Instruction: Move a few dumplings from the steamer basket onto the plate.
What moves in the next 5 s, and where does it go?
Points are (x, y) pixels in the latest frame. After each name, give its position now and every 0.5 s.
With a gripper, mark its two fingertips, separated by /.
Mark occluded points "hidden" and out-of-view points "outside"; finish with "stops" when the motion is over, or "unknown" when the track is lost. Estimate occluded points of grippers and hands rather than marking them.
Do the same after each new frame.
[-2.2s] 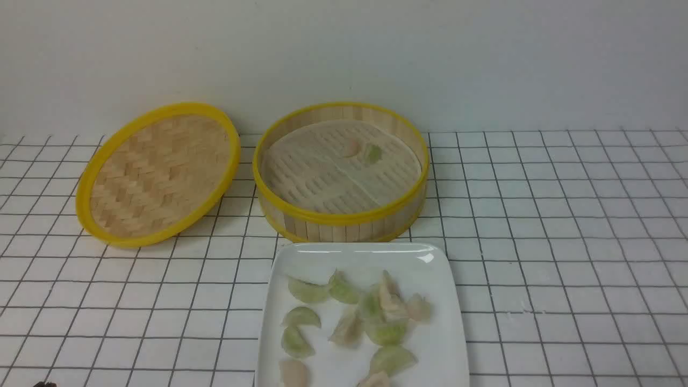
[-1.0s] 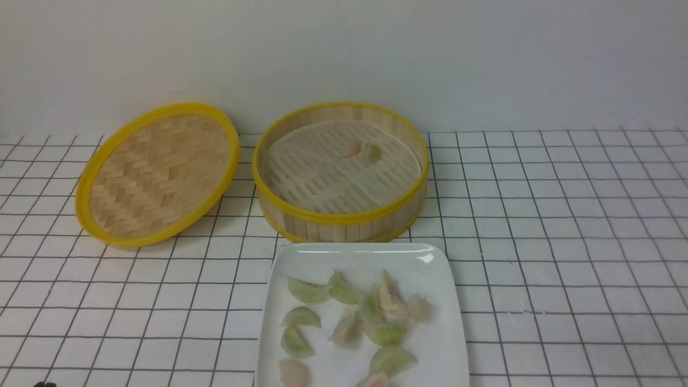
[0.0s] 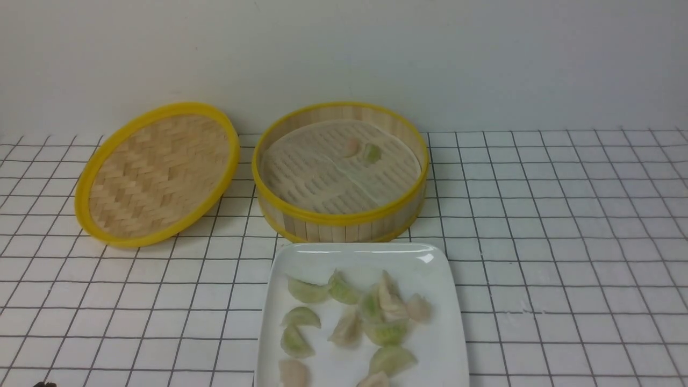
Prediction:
bamboo steamer basket: (341, 172) (341, 172) (341, 172) (341, 172) (341, 172) (341, 172) (350, 172) (360, 172) (368, 172) stops
green dumpling: (371, 154) (371, 154) (371, 154) (371, 154) (371, 154) (371, 154) (380, 153) (389, 153) (395, 154) hidden hidden
pale pink dumpling: (350, 147) (350, 147) (350, 147) (350, 147) (350, 147) (350, 147) (359, 147) (369, 148) (375, 148) stops
robot's right gripper: outside (469, 57)/(469, 57) (359, 98)/(360, 97) (362, 138)/(386, 132) (359, 163)/(386, 153) (353, 109)/(382, 104) (391, 174)/(407, 167) (438, 156)/(438, 156) (397, 140)/(409, 133) (389, 161)/(409, 149) (410, 122)/(410, 122)

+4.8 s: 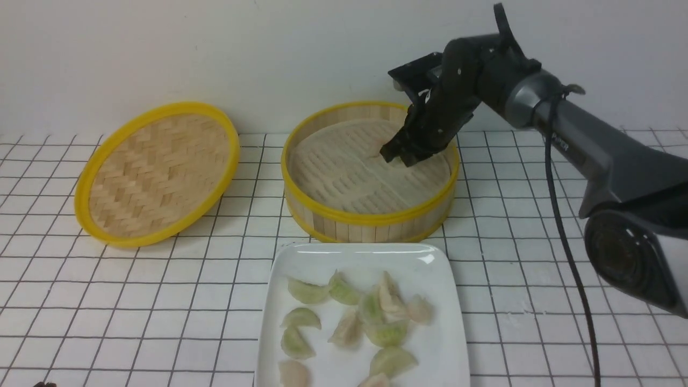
green dumpling: hidden (397, 154) hidden (396, 156) (411, 134) (411, 220) (420, 286) stops
robot's right gripper: (407, 158)/(408, 157) (414, 109)/(415, 109) (384, 151)/(406, 140) (390, 152)/(400, 148) (402, 129)/(413, 125) (400, 227)/(411, 222) (384, 232)/(414, 216) (382, 136)/(410, 122) (370, 146)/(392, 129) (366, 150)/(386, 137) (366, 150)/(380, 140)

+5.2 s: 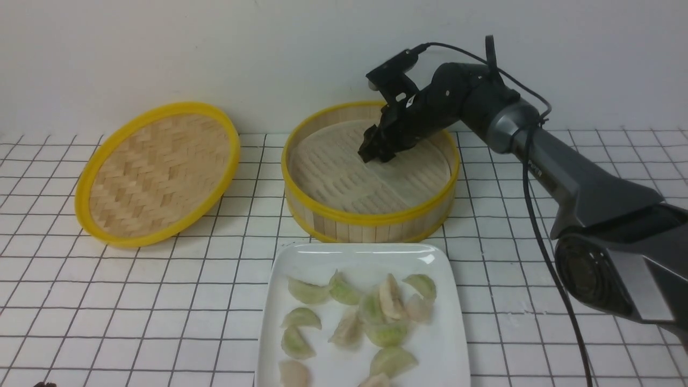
pale pink dumpling: hidden hidden (409, 126) (430, 251) (438, 351) stops
robot's right gripper: (366, 150)/(381, 140) (369, 137)/(385, 128) (392, 105)/(413, 98) (408, 335)/(430, 321) (410, 339)/(448, 313) (492, 187)/(502, 181) outside outside outside outside outside

